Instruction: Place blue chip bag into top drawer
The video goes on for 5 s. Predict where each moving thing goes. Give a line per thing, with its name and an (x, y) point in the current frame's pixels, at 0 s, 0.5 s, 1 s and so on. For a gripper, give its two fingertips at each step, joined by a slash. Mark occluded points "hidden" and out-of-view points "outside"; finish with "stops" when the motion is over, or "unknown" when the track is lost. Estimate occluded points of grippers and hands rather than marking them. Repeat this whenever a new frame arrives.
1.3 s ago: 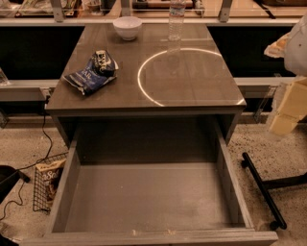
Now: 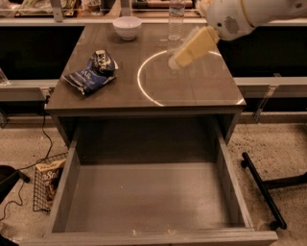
blue chip bag: (93, 73) (93, 73) (93, 73) (93, 73) (93, 73) (93, 73) (91, 73) (85, 74) (79, 74) stops
robot gripper with yellow fingers: (172, 65)/(197, 7) (153, 57)/(179, 5) (135, 52)/(161, 9) (118, 53)/(144, 18) (104, 60)/(125, 30) (91, 69)/(109, 42) (79, 84)/(97, 54) (77, 86)/(93, 58) (77, 85)/(85, 67) (77, 85)/(83, 71) (76, 85)/(81, 74)

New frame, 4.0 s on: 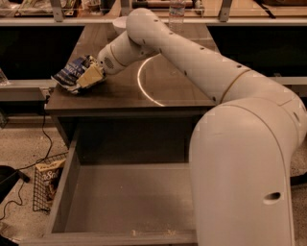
blue chip bag: (79, 74) (78, 75) (77, 76) (78, 74) (84, 67) (97, 69) (115, 83) (137, 102) (158, 121) (164, 141) (162, 153)
robot gripper with yellow fingers: (77, 85)/(85, 67) (77, 85)/(83, 71) (76, 85)/(81, 74) (79, 83)/(83, 74) (91, 77)/(94, 69) (104, 81)/(108, 71) (121, 96)/(125, 86) (140, 117)/(145, 106) (160, 137)/(164, 126) (166, 155)/(169, 145) (163, 164)/(166, 155)

